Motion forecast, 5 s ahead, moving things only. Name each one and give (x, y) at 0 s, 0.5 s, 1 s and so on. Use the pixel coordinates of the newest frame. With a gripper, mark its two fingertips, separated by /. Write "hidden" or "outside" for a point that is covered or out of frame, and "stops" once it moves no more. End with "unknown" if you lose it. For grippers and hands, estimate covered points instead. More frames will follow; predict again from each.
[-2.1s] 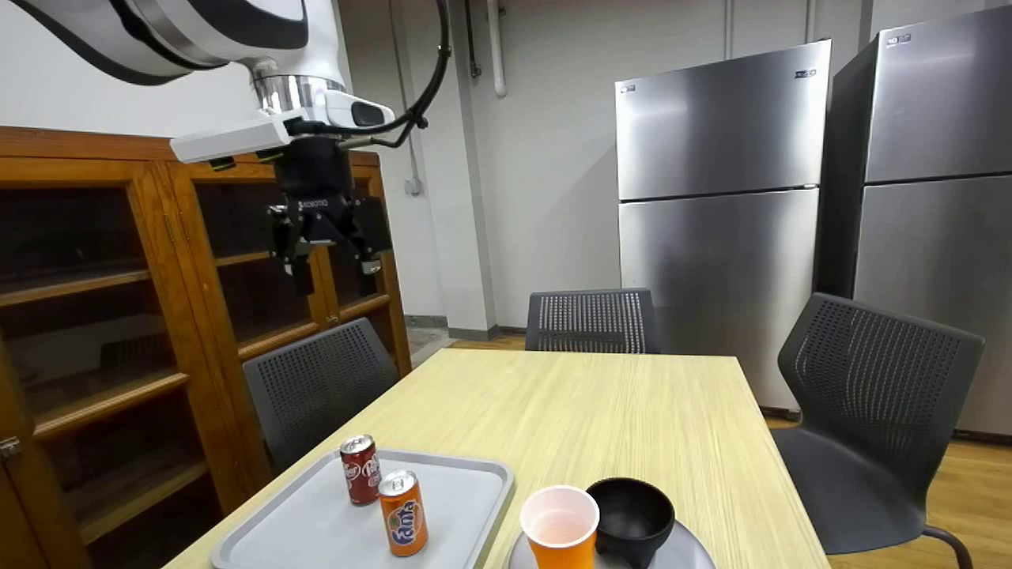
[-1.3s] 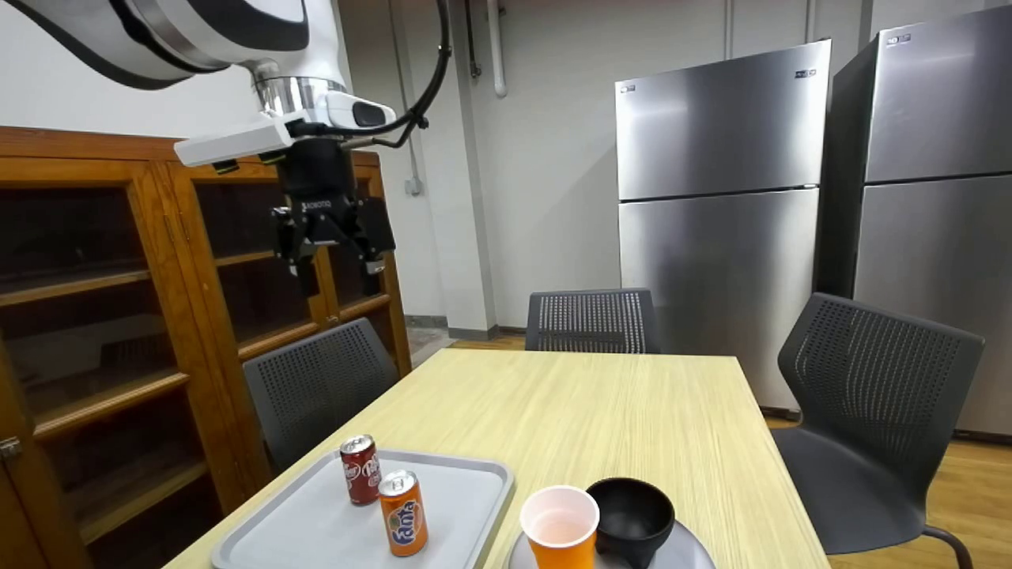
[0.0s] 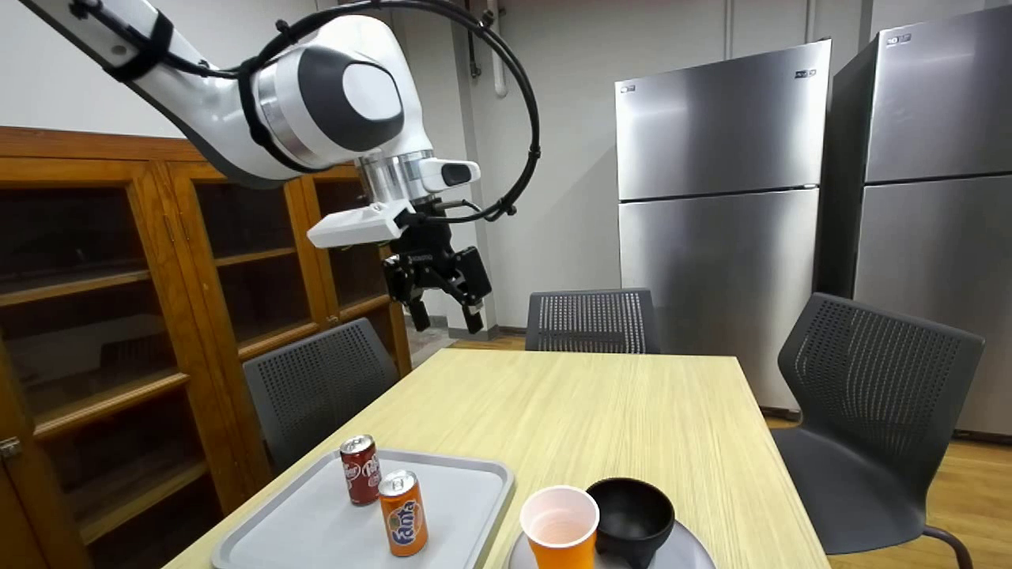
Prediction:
black footed bowl: (629, 522) (629, 522) (629, 522) (629, 522) (629, 522) (629, 522) (629, 522) (629, 522) (629, 522) (634, 517) (633, 496)
gripper: (477, 329)/(426, 329) (523, 349)/(473, 345) (558, 369)/(509, 362) (578, 390)/(529, 381) (593, 412)/(544, 403) (607, 437)/(560, 425) (610, 471)/(566, 455) (615, 495)/(574, 476) (622, 505)/(590, 489) (612, 501)/(604, 498) (611, 485)/(607, 483)

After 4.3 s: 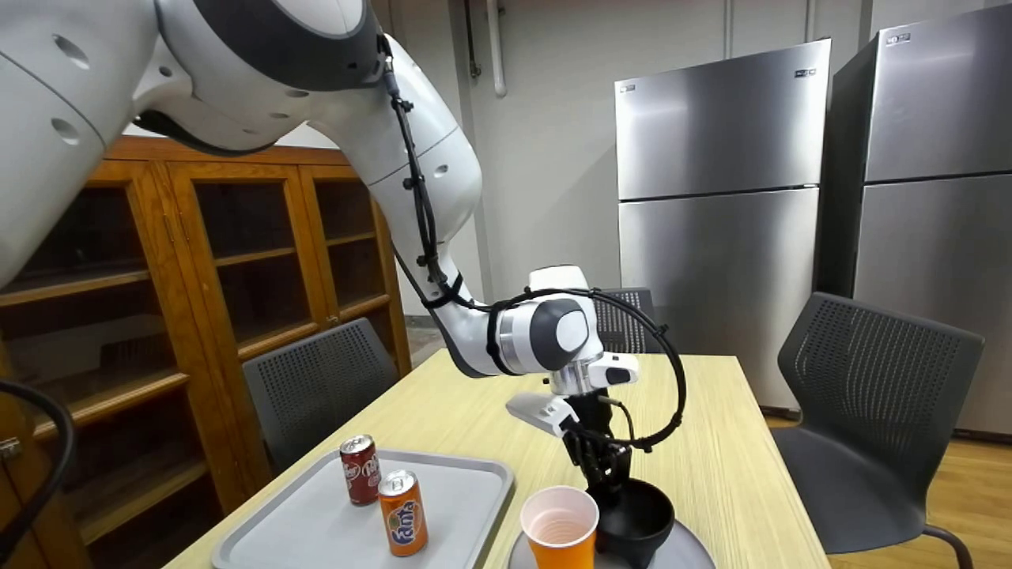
black footed bowl: (629, 522) (636, 508) (629, 482) (615, 454) (599, 432) (589, 425) (587, 431) (588, 436) (589, 442) stops
gripper: (617, 505)/(597, 495) (612, 494)/(608, 492) (608, 468)/(604, 466) (596, 440)/(592, 439) (579, 422)/(576, 421) (570, 418)/(566, 417) (567, 424)/(564, 423) (569, 429)/(566, 428) (572, 429)/(564, 427) (582, 422)/(554, 418) (585, 407)/(550, 402)

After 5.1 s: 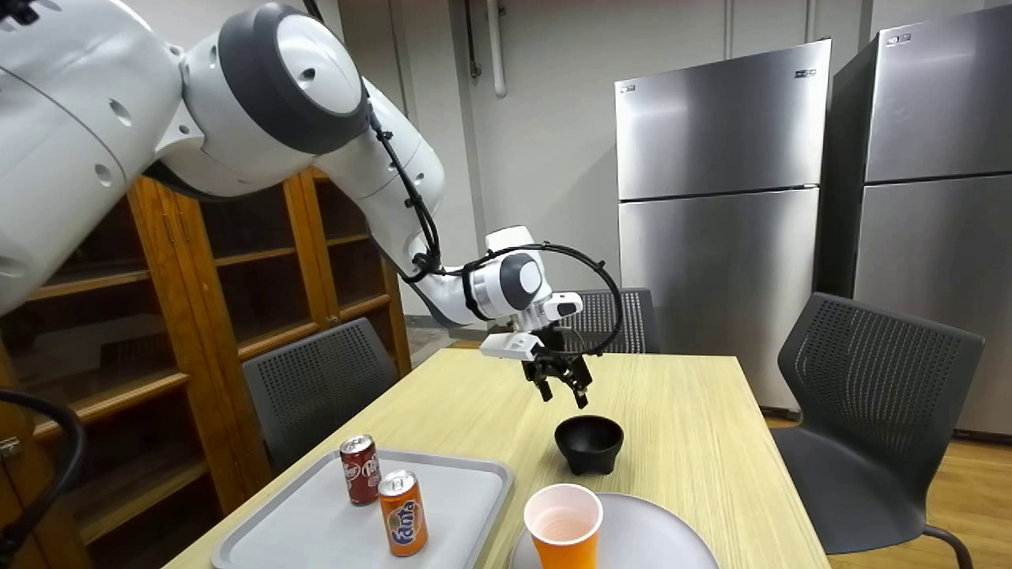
gripper: (584, 405)/(550, 400) (581, 392)/(546, 388) (569, 385)/(532, 381) (558, 384)/(518, 381) (551, 399)/(508, 396) (553, 425)/(509, 417) (551, 454)/(507, 442) (547, 482)/(502, 467) (550, 509)/(504, 492) (557, 522)/(513, 502) (551, 518)/(531, 511)

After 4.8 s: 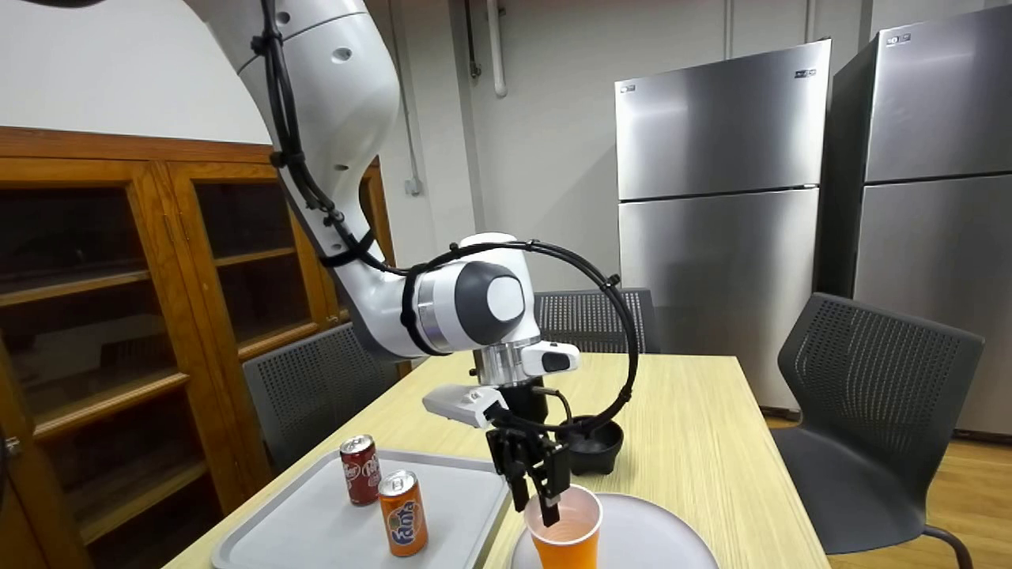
orange plastic cup: (564, 541) (570, 536) (587, 510) (604, 483) (625, 458) (655, 441) (679, 440) (685, 449) (686, 453) (689, 459) (692, 460)
gripper: (553, 521)/(524, 509) (547, 512)/(544, 511) (555, 501)/(552, 500) (572, 468)/(570, 467) (600, 435)/(597, 434) (635, 419)/(632, 419) (658, 421)/(656, 420) (666, 429)/(663, 429) (667, 431)/(665, 431) (670, 437)/(668, 437) (676, 440)/(665, 436)

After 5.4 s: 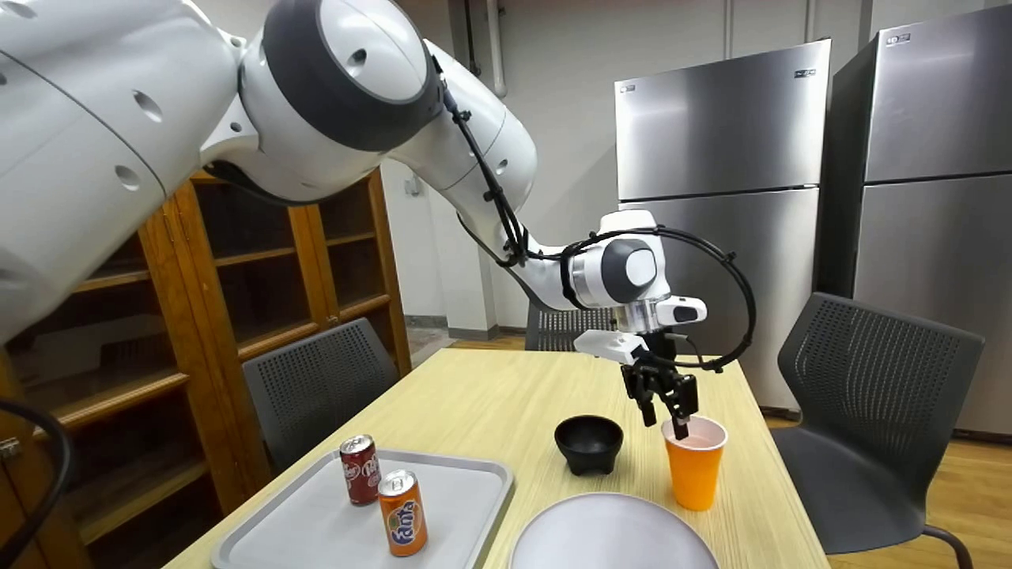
gripper: (684, 438)/(654, 427) (686, 394)/(645, 382) (653, 362)/(614, 352) (589, 351)/(550, 343) (514, 349)/(475, 344) (438, 352)/(397, 350) (377, 363)/(332, 365) (350, 380)/(304, 382) (345, 417)/(298, 417) (351, 442)/(304, 441) (359, 449)/(314, 449)

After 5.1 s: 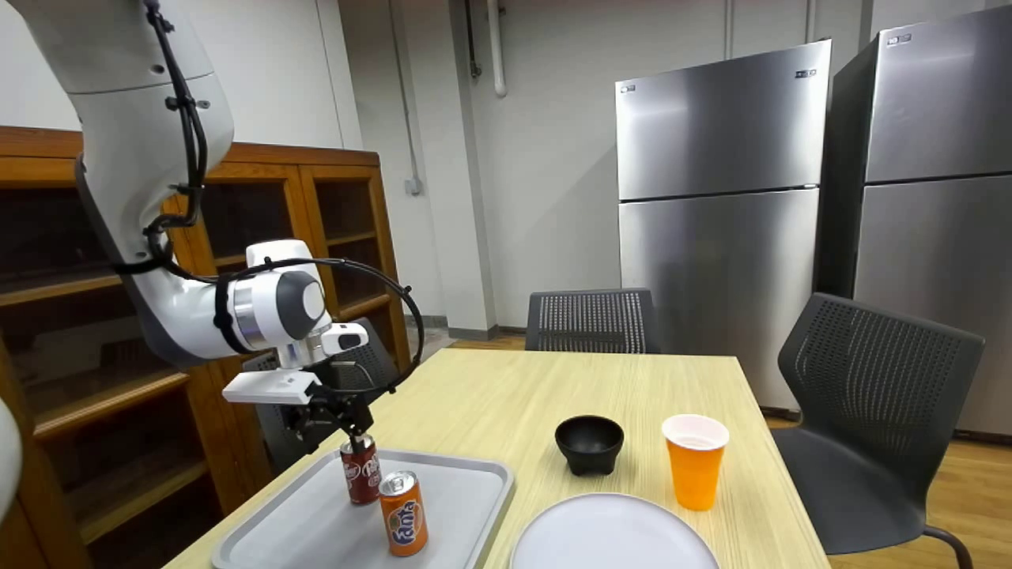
red Dr Pepper can: (362, 469) (362, 469) (362, 469) (359, 468) (360, 454) (383, 420) (427, 394) (475, 388) (525, 402) (570, 428) (599, 452)
gripper: (360, 450)/(315, 450) (369, 453)/(325, 452) (374, 451)/(332, 450) (370, 455)/(342, 454) (370, 444)/(343, 443) (391, 407)/(365, 404) (438, 382)/(413, 377) (486, 377)/(459, 371) (540, 389)/(509, 382) (588, 416)/(555, 406) (627, 453)/(591, 439)

